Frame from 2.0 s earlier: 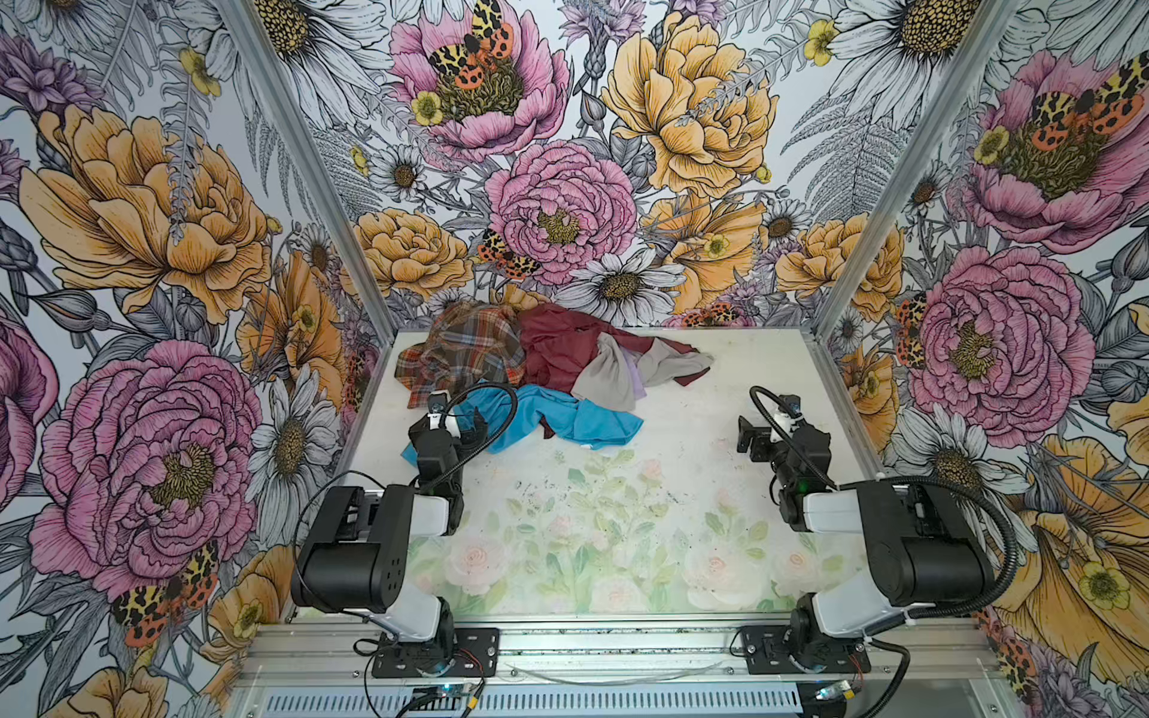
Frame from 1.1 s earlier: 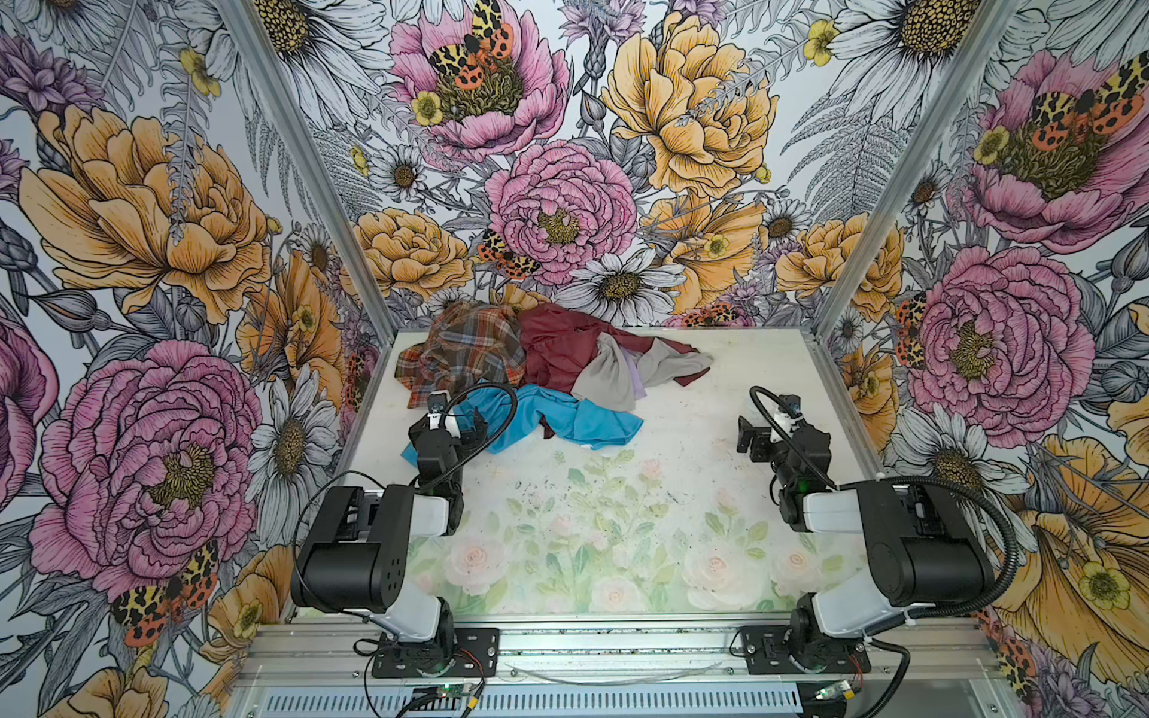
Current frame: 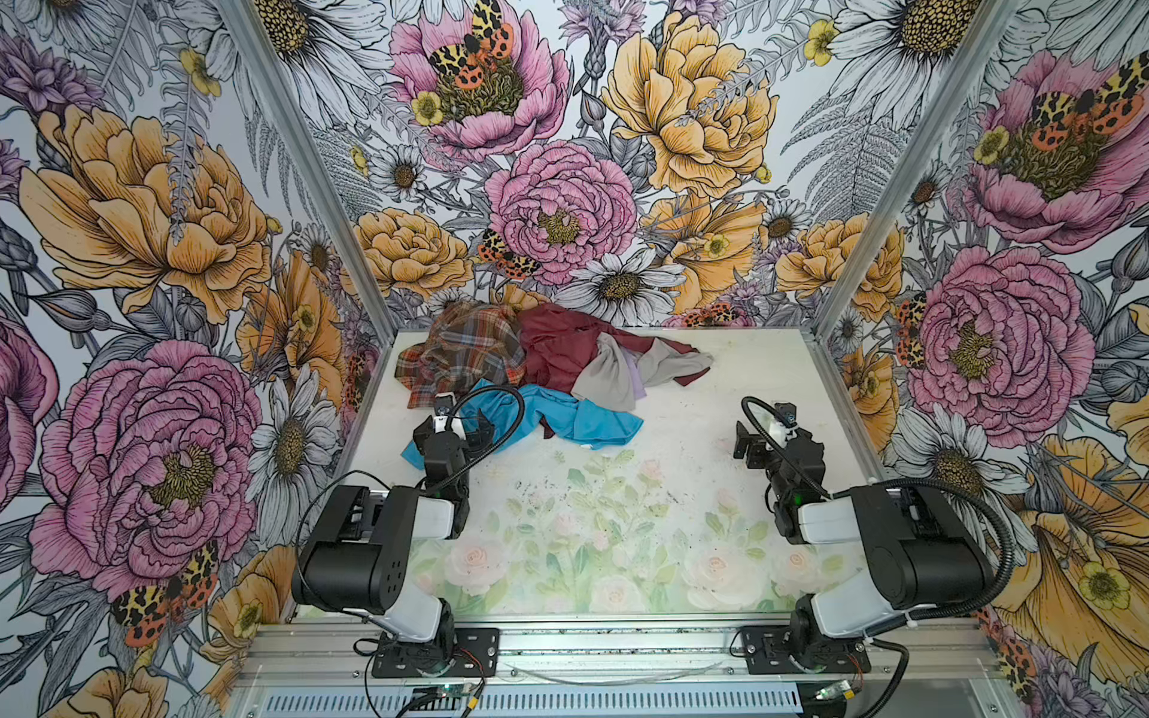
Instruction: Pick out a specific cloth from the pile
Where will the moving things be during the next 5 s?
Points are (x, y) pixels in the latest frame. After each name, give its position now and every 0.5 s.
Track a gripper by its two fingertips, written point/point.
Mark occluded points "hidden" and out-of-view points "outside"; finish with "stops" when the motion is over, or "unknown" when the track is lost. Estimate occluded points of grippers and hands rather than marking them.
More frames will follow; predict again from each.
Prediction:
robot's left gripper: (433, 418)/(479, 412) (427, 419)/(474, 411) (426, 420)/(473, 411) (440, 390)/(489, 387) (451, 373)/(502, 368) (456, 382)/(500, 369) (511, 385)/(550, 379) (562, 413)/(602, 419) (574, 431)/(613, 442) stops
robot's right gripper: (740, 423)/(785, 424) (745, 419)/(793, 420) (754, 418)/(804, 422) (752, 419)/(802, 423) (743, 404)/(795, 407) (704, 367)/(752, 371) (652, 372)/(681, 382) (649, 370)/(668, 383) (642, 378)/(658, 389) (637, 383)/(651, 392) (636, 384)/(645, 391)

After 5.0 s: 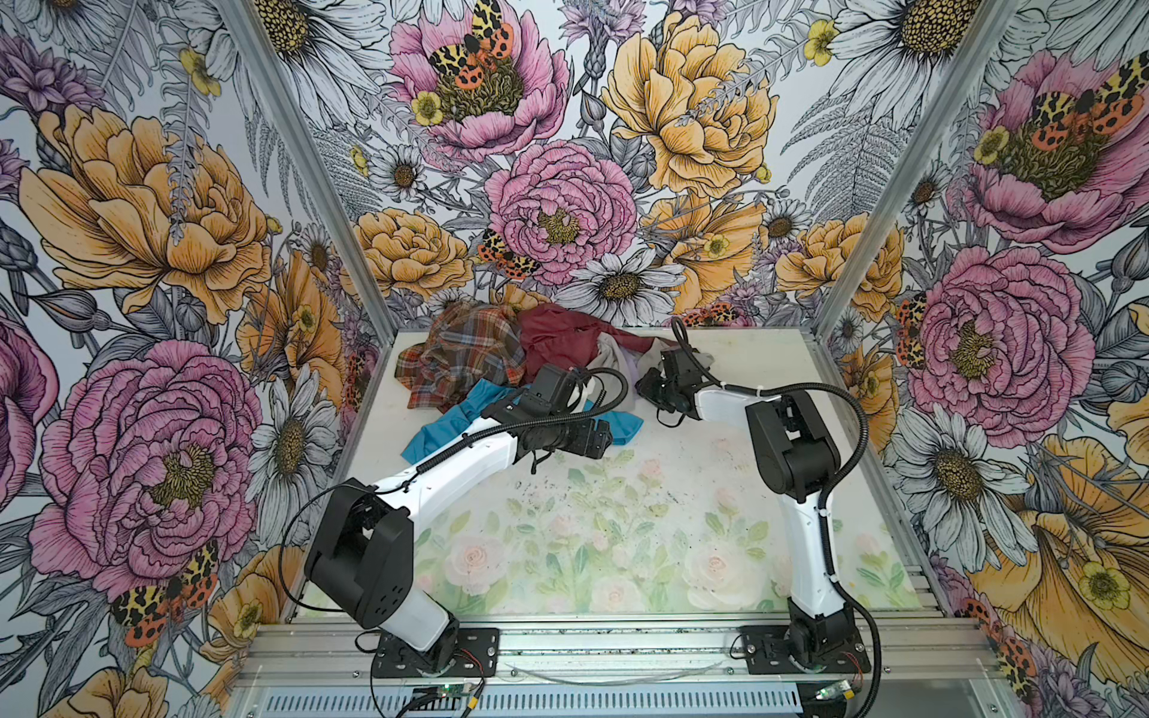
lavender cloth: (625, 372) (625, 372) (626, 369) (628, 365) (627, 371) (627, 372) (627, 372) (627, 372) (632, 354) (612, 312) (612, 343)
robot's left gripper: (572, 431)/(610, 441) (570, 430)/(608, 440) (568, 429)/(607, 439) (567, 428)/(606, 438) (564, 425)/(603, 435) (561, 409)/(601, 419) (568, 412)/(608, 423) (568, 413)/(608, 424) (548, 396)/(588, 404) (532, 372)/(575, 376) (567, 328)/(610, 340)
robot's right gripper: (636, 384)/(645, 391) (636, 391)/(637, 391) (647, 378)/(648, 379) (656, 351)/(657, 352) (668, 301)/(669, 302) (654, 361)/(664, 366) (633, 382)/(660, 393) (639, 384)/(645, 387) (648, 328)/(650, 328) (643, 223)/(644, 223) (651, 217)/(652, 218)

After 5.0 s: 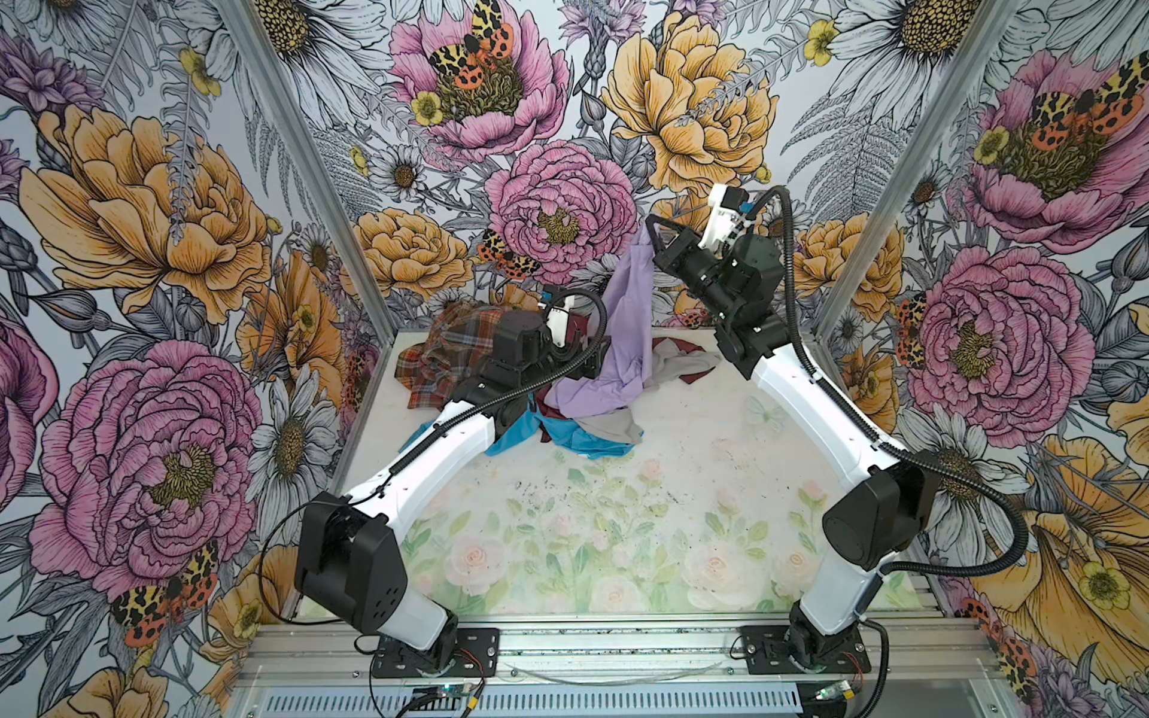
lavender cloth: (612, 343) (618, 346) (610, 340) (615, 336) (631, 354) (642, 380) (678, 379) (754, 402) (808, 435) (817, 461) (799, 491)
robot's left gripper: (567, 328)/(610, 340) (619, 318)/(636, 325) (612, 289)/(613, 289) (627, 256)/(628, 256) (674, 275)/(675, 275) (669, 302)/(670, 302) (626, 312)/(659, 322) (608, 346)/(650, 359) (588, 385)/(632, 400) (586, 394)/(629, 411) (562, 384)/(605, 395)
robot's right gripper: (651, 217)/(652, 218) (655, 238)/(656, 239) (674, 302)/(676, 303) (673, 335)/(705, 336) (673, 346)/(710, 333) (642, 334)/(645, 333) (694, 313)/(697, 313) (781, 343)/(785, 344) (843, 377)/(847, 379) (840, 408)/(844, 410) (809, 455)/(813, 457)

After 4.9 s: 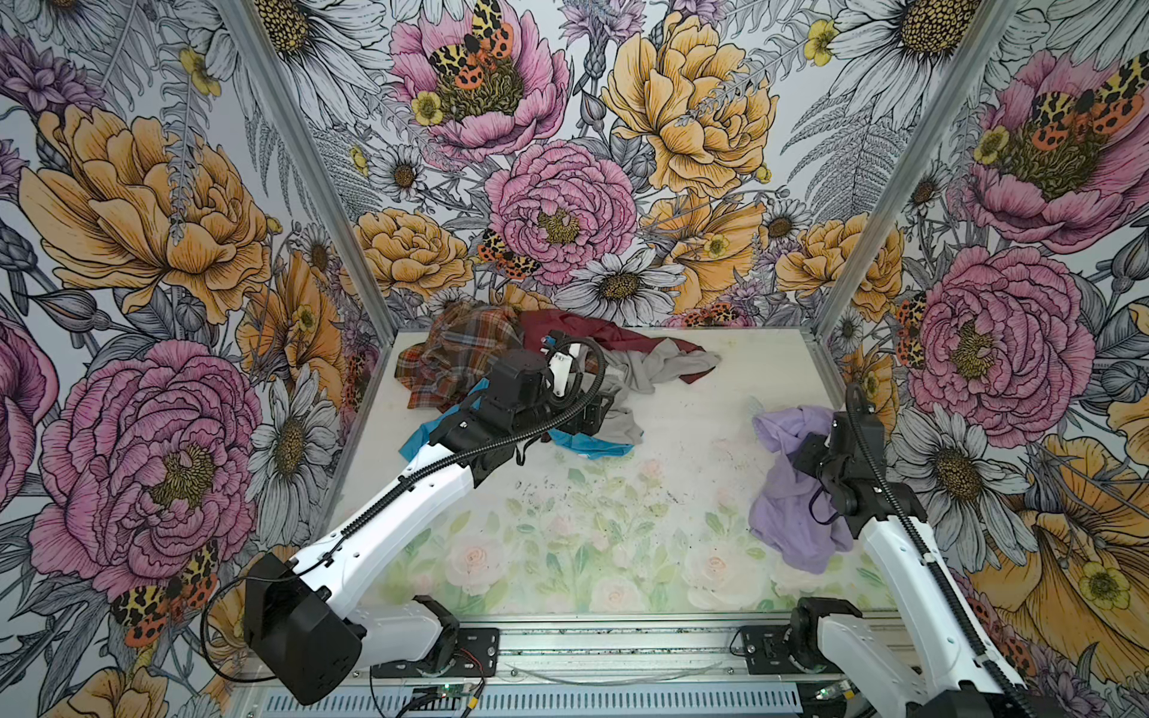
robot's left gripper: (568, 386)/(612, 399) (536, 372)/(578, 376) (534, 371)/(575, 373) (533, 371)/(574, 373) (526, 370)/(570, 371) (490, 373)/(539, 373) (401, 402)/(450, 387) (430, 419)/(475, 413) stops
robot's right gripper: (813, 446)/(817, 448) (796, 479)/(800, 481) (788, 481)/(792, 482) (776, 474)/(805, 483) (784, 427)/(830, 443) (793, 377)/(848, 390) (793, 386)/(849, 395) (777, 423)/(826, 435) (767, 423)/(816, 433) (755, 415)/(801, 422) (750, 412)/(796, 417)

